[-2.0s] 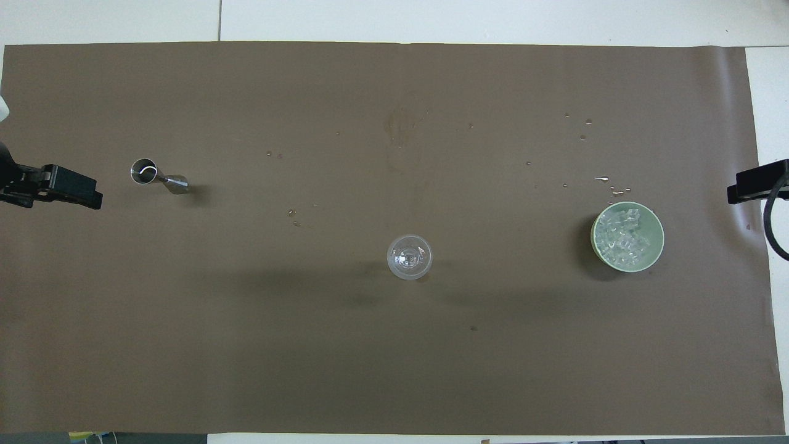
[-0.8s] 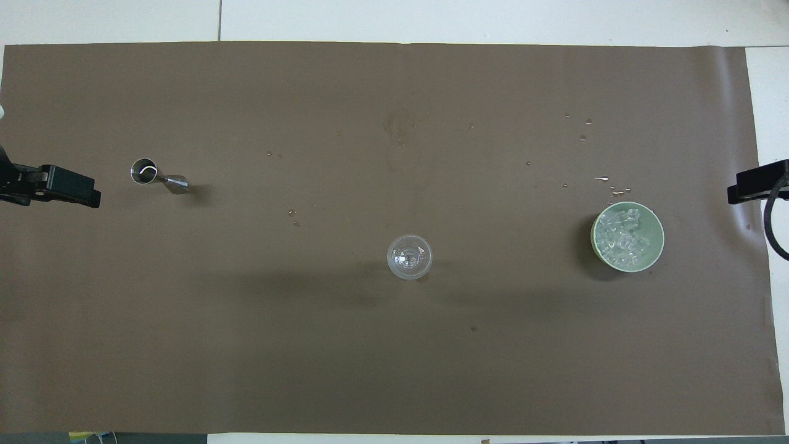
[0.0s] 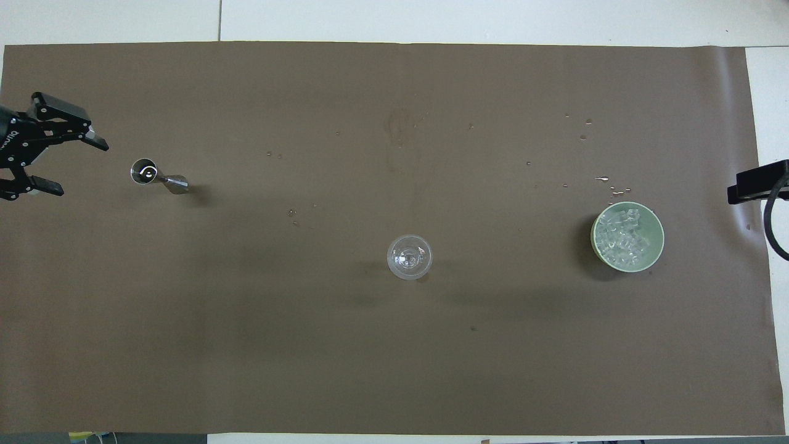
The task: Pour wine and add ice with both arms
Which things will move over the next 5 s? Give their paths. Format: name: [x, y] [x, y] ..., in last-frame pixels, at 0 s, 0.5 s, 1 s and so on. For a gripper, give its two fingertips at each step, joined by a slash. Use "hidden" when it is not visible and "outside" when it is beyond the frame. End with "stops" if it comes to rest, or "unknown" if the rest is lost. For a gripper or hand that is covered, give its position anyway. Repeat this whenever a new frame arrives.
steel jigger: [158, 176] [158, 176] [158, 176] [158, 176] [158, 176] [158, 176] [158, 176] [158, 176] [158, 176] [154, 171] [176, 172]
robot's left gripper: [102, 147]/[60, 188] [98, 118]/[81, 168] [91, 116]/[90, 163] [104, 136]/[109, 177] [131, 149]/[138, 190] [147, 157]/[161, 197] [163, 161]/[180, 198] [159, 158]/[177, 196] [160, 158]/[176, 193] [169, 168]/[173, 177] [179, 161]/[183, 171]

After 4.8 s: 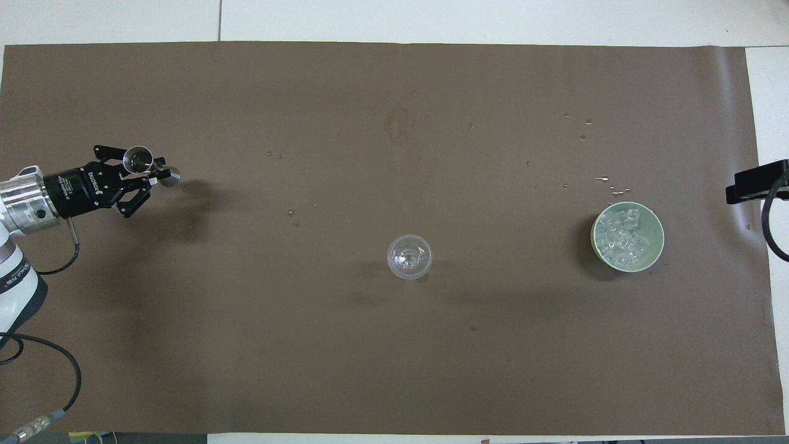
steel jigger: [150, 166] [204, 178] [303, 219] [346, 242] [370, 252] [382, 254] [384, 254] [387, 249] [394, 248] [396, 247] [380, 235]
robot's left gripper: [163, 160]/[167, 170] [222, 173]/[225, 185] [308, 215]/[308, 228] [346, 239]/[344, 252] [356, 246]/[355, 259] [364, 244]/[362, 257] [363, 239]/[360, 251] [363, 229]/[359, 241] [370, 229]/[365, 241] [369, 226]/[364, 237] [360, 221]/[356, 233]
robot's right gripper: outside/[731, 196] [780, 198]/[710, 196] [694, 206]/[641, 209] [663, 224]/[617, 228] [649, 227]/[610, 230] [643, 234]/[607, 237] [641, 239]/[611, 241] [636, 241]/[613, 243] [631, 242]/[616, 243] stops

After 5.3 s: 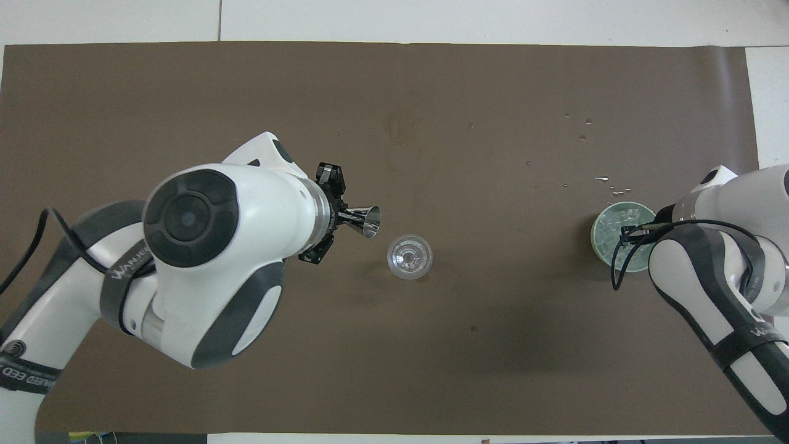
steel jigger: [359, 220] [276, 183] [200, 180] [160, 171] [145, 166] [147, 180] stops
robot's left gripper: [340, 204]/[337, 217] [274, 173]/[273, 187] [206, 175]/[207, 187] [171, 168]/[173, 179] [156, 161]/[160, 170] [158, 174]/[161, 182] [143, 167]/[155, 202] [111, 179]/[113, 224] [92, 157]/[71, 200] [125, 159]/[77, 186] [119, 165]/[63, 177]
robot's right gripper: [632, 239]/[622, 240] [627, 220]/[614, 221] [443, 244]/[428, 243] [417, 243]/[403, 243] [421, 252]/[408, 252] [430, 253]/[401, 254] [470, 228]/[424, 226] [662, 215]/[592, 218] [761, 221]/[689, 215] outside/[725, 217] outside/[724, 219]

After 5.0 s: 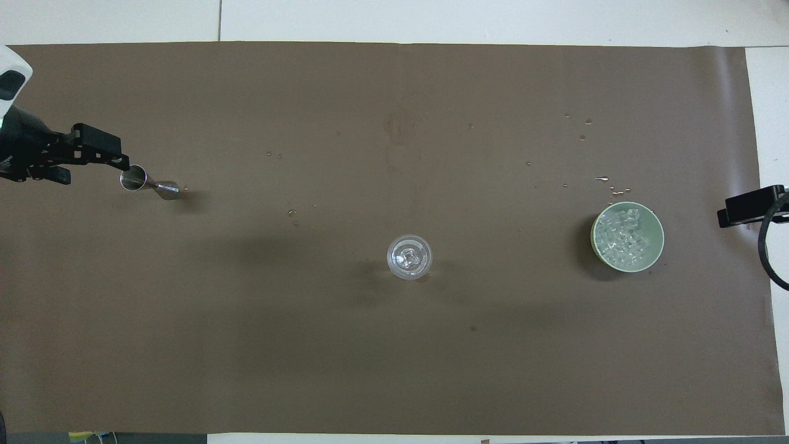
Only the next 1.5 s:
robot's left gripper: [122, 164]/[66, 177] [106, 180]/[43, 186] [100, 193]/[36, 197] [91, 196]/[26, 199]

